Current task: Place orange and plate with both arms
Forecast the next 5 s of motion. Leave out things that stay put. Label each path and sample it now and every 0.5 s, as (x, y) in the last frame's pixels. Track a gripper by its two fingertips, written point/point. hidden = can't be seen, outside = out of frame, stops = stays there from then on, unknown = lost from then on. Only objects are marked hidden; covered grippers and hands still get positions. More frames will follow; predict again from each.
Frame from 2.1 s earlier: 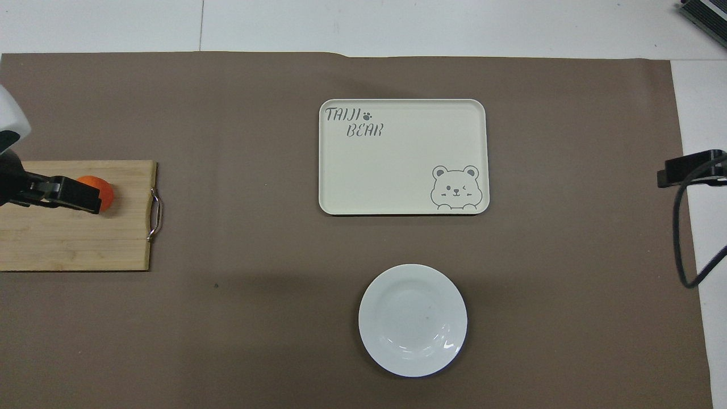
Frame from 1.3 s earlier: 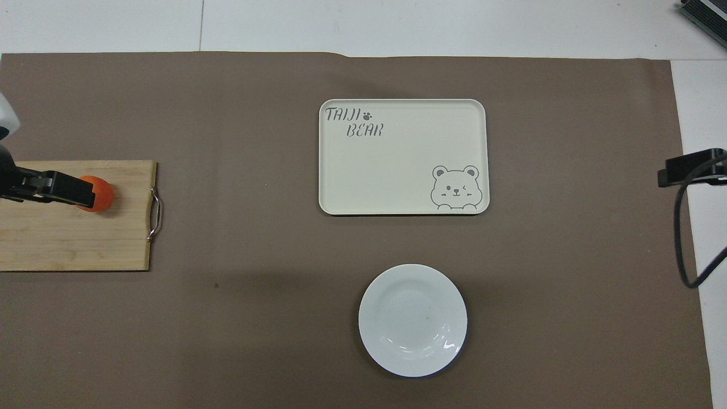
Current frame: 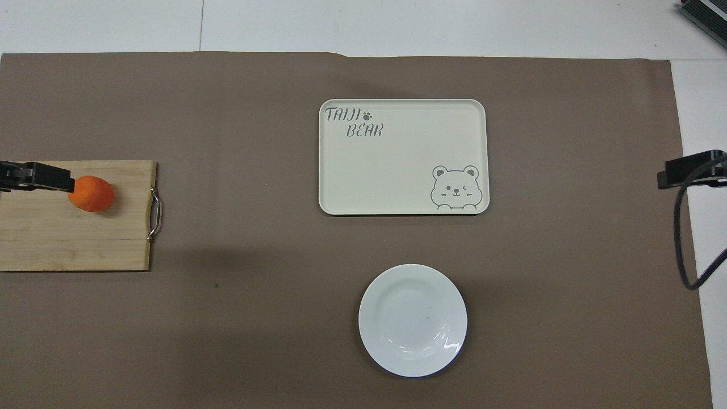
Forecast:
orange: (91, 194) (91, 194) (91, 194) (91, 194) (91, 194) (88, 190) (60, 173) (34, 169) (82, 166) (178, 182) hidden
robot's left gripper: (64, 184)/(4, 184) (56, 181)/(0, 179) (76, 178)/(27, 178) (99, 182)/(55, 182) (113, 193)/(73, 195) (110, 191)/(77, 192) (86, 172)/(49, 174) (55, 170)/(11, 173) (121, 168)/(75, 171) (212, 177)/(167, 184) (300, 210)/(256, 219)

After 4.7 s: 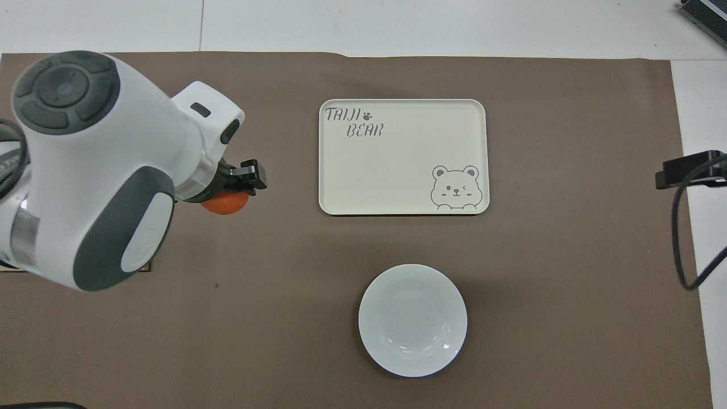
orange: (224, 192) hidden hidden (407, 303) hidden (404, 307) stops
robot's left gripper: (250, 188)/(205, 196) (338, 228)/(296, 238) (411, 274)/(375, 283) (423, 302)/(391, 312) (426, 285)/(385, 301) (356, 218)/(311, 232) (242, 185)/(191, 191) (151, 175)/(96, 175) (111, 178)/(49, 176) stops
robot's right gripper: outside/(663, 181) outside/(663, 188) outside/(667, 187) (713, 213)/(649, 210) (663, 232)/(613, 226) (607, 252)/(571, 249) (562, 274)/(537, 279) (507, 290)/(486, 293) (477, 302)/(458, 306) (460, 309)/(443, 310) (451, 312)/(439, 313)

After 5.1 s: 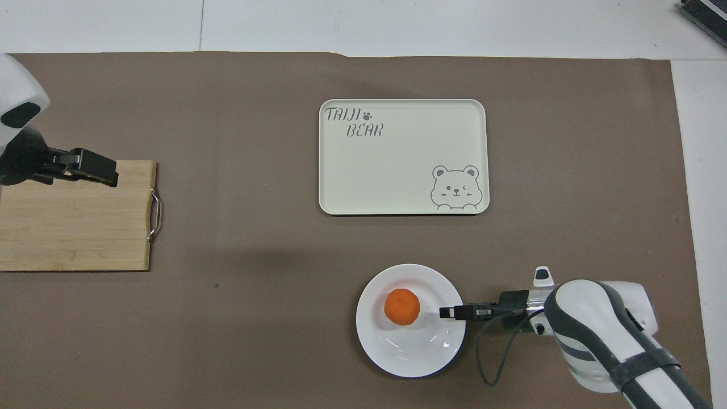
orange: (402, 307) (395, 297) (392, 276) (391, 250) (389, 202) (390, 164) (401, 131) (399, 141) (398, 149) (402, 151) (403, 151)
white plate: (410, 320) (406, 313) (403, 299) (398, 273) (393, 223) (397, 184) (407, 152) (404, 160) (403, 167) stops
robot's right gripper: (449, 312)/(440, 313) (443, 312)/(443, 312) (441, 297)/(440, 297) (436, 273)/(436, 273) (431, 227)/(431, 227) (436, 189)/(436, 188) (445, 160)/(444, 159) (440, 167)/(439, 166) (438, 173)/(437, 172) (444, 172)/(440, 170) (459, 174)/(441, 167)

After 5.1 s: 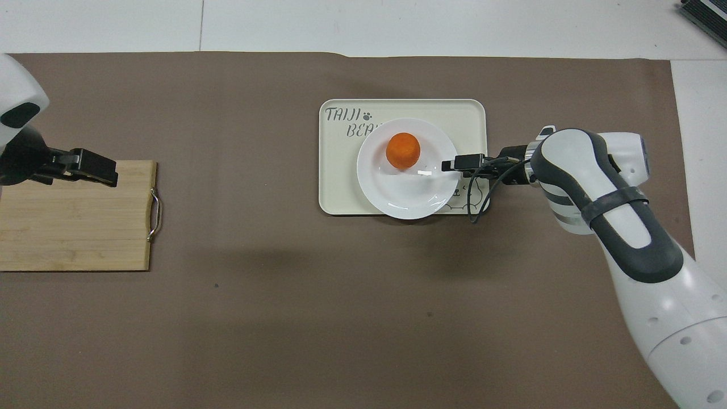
robot's right gripper: (462, 173)/(443, 167) (495, 154)/(468, 154) (553, 136)/(512, 137) (589, 161)/(543, 152) (646, 172)/(596, 163) (682, 186)/(628, 179) (726, 194)/(664, 188) outside/(703, 204) outside/(686, 211) outside/(680, 214) outside/(680, 215)

